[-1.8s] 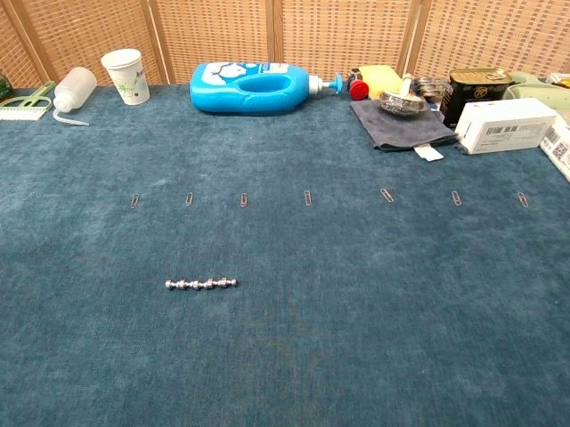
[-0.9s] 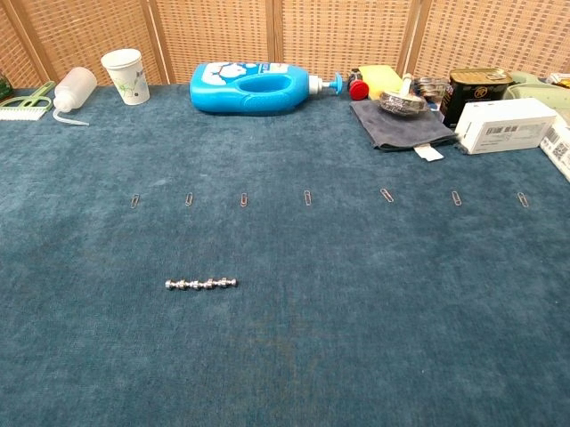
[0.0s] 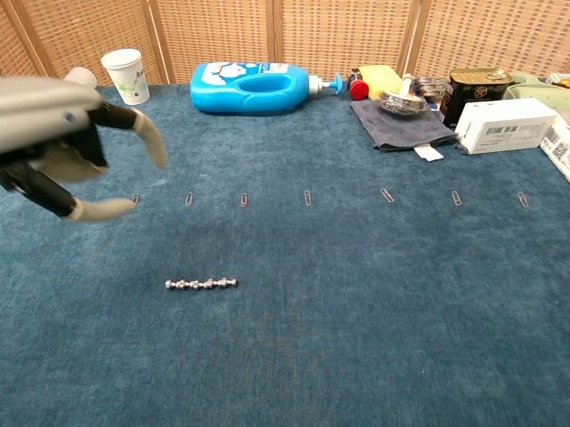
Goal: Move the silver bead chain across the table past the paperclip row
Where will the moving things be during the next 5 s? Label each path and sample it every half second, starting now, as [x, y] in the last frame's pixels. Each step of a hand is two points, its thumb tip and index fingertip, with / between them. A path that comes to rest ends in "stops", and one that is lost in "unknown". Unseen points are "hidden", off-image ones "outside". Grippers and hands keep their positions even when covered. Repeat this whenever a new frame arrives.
silver bead chain: [201, 284] [201, 284] [201, 284] [201, 284] [201, 284] [201, 284] [201, 284] [200, 284] [198, 284] [193, 262] [158, 200]
left robot hand: [133, 204]/[163, 165] [163, 260]/[190, 231] [183, 280]/[206, 257] [207, 286]/[226, 266] [218, 289]/[236, 270] [223, 290]/[238, 273] [222, 290]/[235, 276] [220, 288]/[231, 278] [218, 287]/[229, 278] [214, 262]/[225, 255] [177, 195]/[188, 189]

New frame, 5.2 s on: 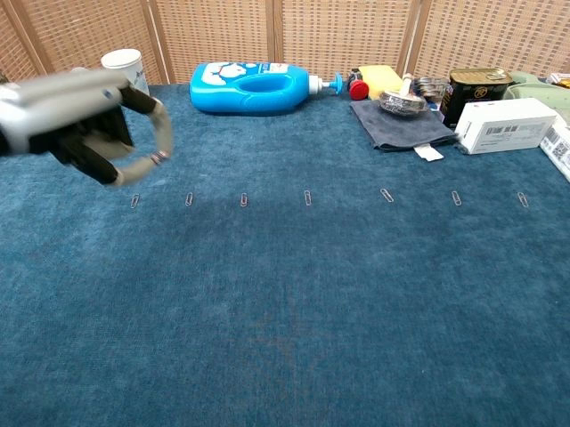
silver bead chain: [137, 169] [102, 165] [124, 183] [141, 188] [149, 185] [167, 167] [209, 161] [239, 178] [252, 185] [259, 183] [273, 150]
metal paperclip: [134, 201] [134, 201] [134, 201] [134, 201] [128, 194] [147, 177] [188, 173] [219, 188] [232, 193] [239, 192] [252, 161]
metal paperclip: [244, 200] [244, 200] [244, 200] [244, 200] [244, 200] [244, 200] [244, 200] [244, 200] [243, 198] [241, 193] [251, 160]
left robot hand: [153, 161]/[166, 155] [116, 158]/[126, 153] [139, 177]/[148, 172] [156, 183]/[164, 178] [162, 180]/[171, 175] [181, 160]/[190, 155] [224, 154]/[233, 149] [254, 171]/[263, 167] [267, 179]/[276, 175] [274, 178]/[282, 173] [288, 143]/[297, 138]

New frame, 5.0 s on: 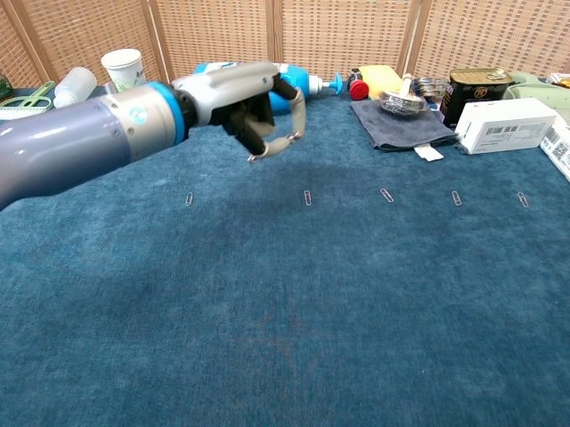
silver bead chain: [274, 148] [308, 141] [336, 157] [358, 168] [382, 189] [408, 214] [410, 224] stops
metal paperclip: [253, 158] [283, 152] [311, 164] [332, 174] [355, 194] [379, 219] [379, 228] stops
metal paperclip: [252, 157] [283, 151] [311, 163] [332, 172] [355, 192] [379, 219] [379, 229] stops
left robot hand: [289, 141]/[298, 135] [323, 134]/[333, 129] [353, 151]/[362, 146] [376, 163]/[384, 158] [389, 173]/[398, 166] [391, 176]/[402, 163] [363, 157]/[381, 138] [237, 127]/[259, 94] [28, 141]/[46, 94] outside outside
right robot hand: outside outside outside outside outside outside outside outside outside [557, 170]/[526, 41] [517, 178]/[491, 115]

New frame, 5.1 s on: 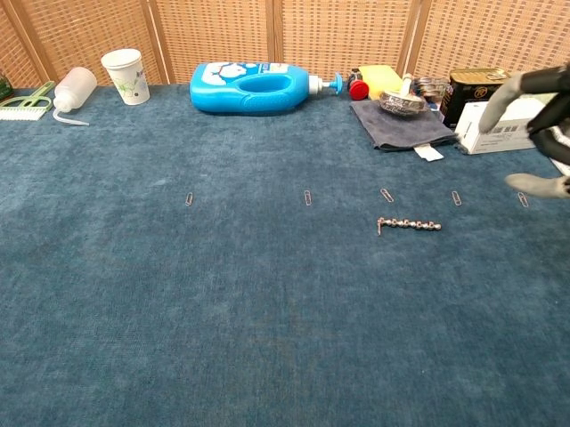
right robot hand: [509, 180]/[484, 130] [453, 199]/[450, 177] [435, 188]/[429, 179] [431, 195]/[425, 189] [433, 209]/[427, 202] [429, 221]/[423, 214] [427, 222]/[421, 214] [427, 222]/[421, 214] [431, 224]/[425, 213] [428, 227]/[423, 216] [421, 225]/[416, 213]

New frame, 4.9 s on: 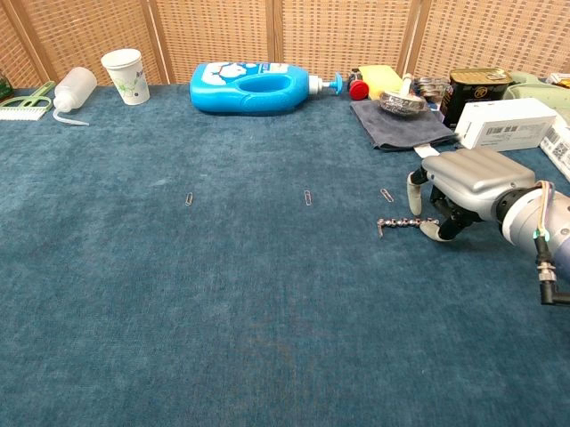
silver bead chain: [408, 222] [404, 222] [402, 222] [401, 222] [399, 221] [398, 221] [396, 221] [392, 217] [393, 192] [400, 161] [414, 157]
metal paperclip: [380, 230] [378, 231] [375, 230] [374, 230] [374, 232] [374, 233] [372, 234] [366, 227] [365, 202] [370, 173] [387, 169]
metal paperclip: [380, 230] [378, 232] [375, 231] [374, 231] [374, 233] [374, 234] [372, 234] [366, 229] [366, 204] [371, 173] [387, 170]
right robot hand: [422, 225]/[417, 213] [417, 224]/[413, 214] [414, 225]/[411, 216] [414, 224]/[413, 217] [412, 222]/[409, 213] [410, 222]/[405, 212] [407, 223]/[404, 215] [404, 220]/[403, 213] [405, 196]/[405, 189] [412, 166]/[413, 158] [426, 161]/[427, 153]

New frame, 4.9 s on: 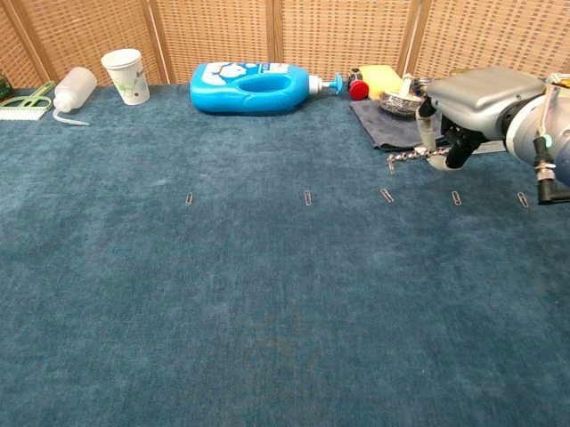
silver bead chain: [419, 154] [393, 170] [395, 174] [400, 179] [405, 183] [405, 176] [449, 161] [520, 166] [544, 183] [536, 175] [502, 151]
metal paperclip: [391, 165] [369, 184] [373, 189] [380, 195] [385, 198] [385, 191] [425, 175] [491, 181] [516, 197] [507, 189] [473, 166]
metal paperclip: [391, 166] [369, 185] [373, 189] [380, 196] [385, 199] [385, 191] [426, 176] [491, 182] [516, 198] [507, 190] [473, 167]
metal paperclip: [387, 195] [387, 195] [387, 195] [387, 195] [387, 196] [386, 190] [427, 174] [492, 181] [517, 197] [508, 189] [475, 166]
metal paperclip: [523, 199] hidden hidden hidden hidden hidden [523, 199] [523, 199] [526, 202] [513, 190] [478, 164]
right robot hand: [431, 158]/[432, 150] [406, 173]/[406, 165] [410, 174]/[409, 168] [416, 178]/[414, 172] [421, 181]/[420, 175] [422, 174]/[420, 168] [467, 161]/[464, 154] [537, 167]/[534, 160] [561, 183]/[558, 176] [553, 175]/[550, 168] [518, 151]/[516, 144]

